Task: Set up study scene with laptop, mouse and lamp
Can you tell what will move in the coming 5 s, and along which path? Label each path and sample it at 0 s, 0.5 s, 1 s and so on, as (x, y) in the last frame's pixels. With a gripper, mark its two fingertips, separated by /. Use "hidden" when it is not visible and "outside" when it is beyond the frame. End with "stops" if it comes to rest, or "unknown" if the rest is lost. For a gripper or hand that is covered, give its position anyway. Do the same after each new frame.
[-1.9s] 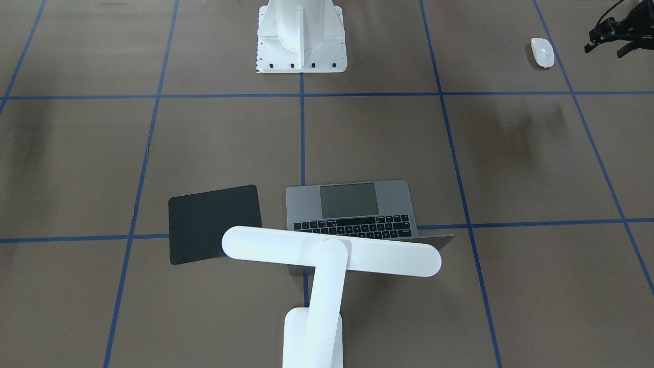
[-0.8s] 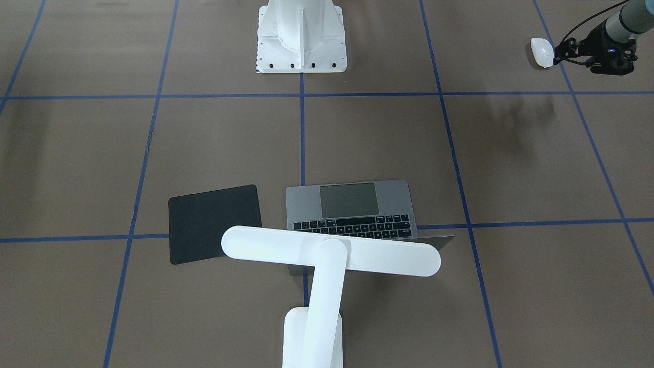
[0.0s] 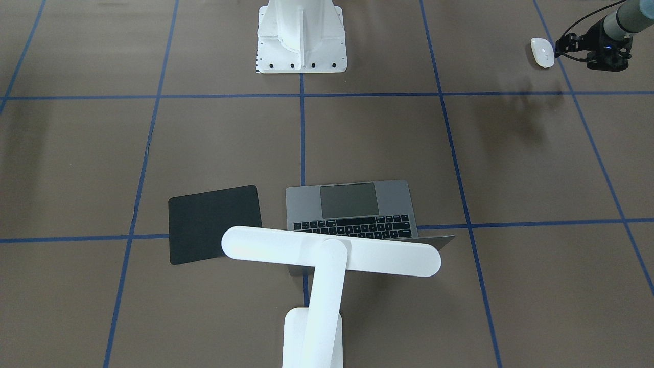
white computer mouse: (543, 52) (543, 52) (543, 52) (543, 52) (543, 52) (543, 52) (543, 52) (542, 52) (541, 51) (538, 51) (520, 46)
robot's left gripper: (587, 58)/(557, 54) (580, 55)/(552, 52) (564, 50)/(537, 48) (561, 49)/(534, 46) (559, 49)/(532, 46) (556, 51)/(529, 48) (553, 50)/(529, 48) (551, 50)/(529, 47) (549, 50)/(531, 47) (545, 49)/(527, 46) (525, 43)/(508, 40)

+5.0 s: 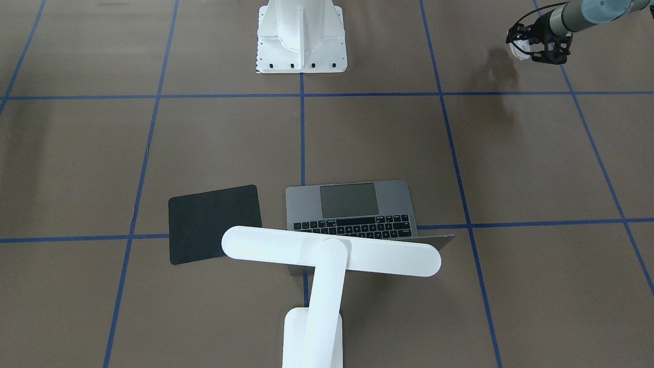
white computer mouse: (520, 46) (489, 53) (458, 60) (405, 83) (339, 116) (274, 148) (262, 170) (250, 191) (240, 208) stops
robot's left gripper: (525, 43)/(508, 41) (500, 44)/(483, 42) (466, 53)/(448, 51) (408, 73)/(388, 73) (342, 97)/(319, 98) (286, 139)/(262, 141) (259, 172)/(232, 175) (243, 194)/(214, 199) (240, 198)/(208, 202) (263, 182)/(223, 184) (379, 175)/(340, 171)

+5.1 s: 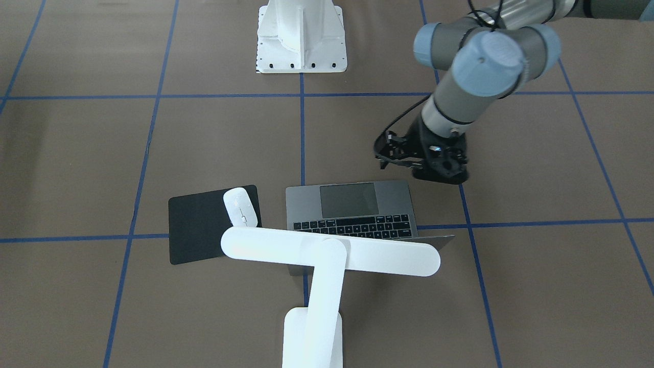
robot's left gripper: (419, 173)/(380, 167) (585, 163)/(543, 150) outside/(653, 120) outside outside outside stops

